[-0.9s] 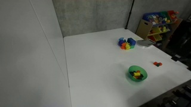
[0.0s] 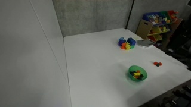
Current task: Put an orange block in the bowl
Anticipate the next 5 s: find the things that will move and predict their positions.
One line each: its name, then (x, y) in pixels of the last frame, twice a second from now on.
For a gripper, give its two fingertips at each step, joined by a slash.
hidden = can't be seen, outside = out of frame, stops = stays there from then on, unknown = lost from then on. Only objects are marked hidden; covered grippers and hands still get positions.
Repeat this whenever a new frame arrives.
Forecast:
gripper: (177, 48)/(168, 54) (168, 44)/(158, 48) (158, 44)/(149, 47) (153, 47)/(144, 49) (154, 51)/(147, 53) (159, 55)/(151, 56) (159, 56)/(152, 58) (160, 57)/(153, 58) (158, 59)/(152, 61) (158, 62)/(152, 64) (156, 64)/(153, 64)

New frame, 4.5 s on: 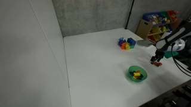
orange block: (155, 63) (154, 61) (152, 59) (146, 59) (143, 62) (141, 68) (140, 71) (139, 74) (136, 76) stops
gripper: (158, 62)/(152, 64) (156, 64)/(153, 64) (154, 60)/(152, 61) (148, 57)/(146, 57) (142, 62)/(140, 63) (142, 67)/(140, 68) (141, 71)/(139, 72) (140, 73)/(139, 74) (144, 70)/(139, 74) (150, 59)/(143, 62) (161, 48)/(152, 50)

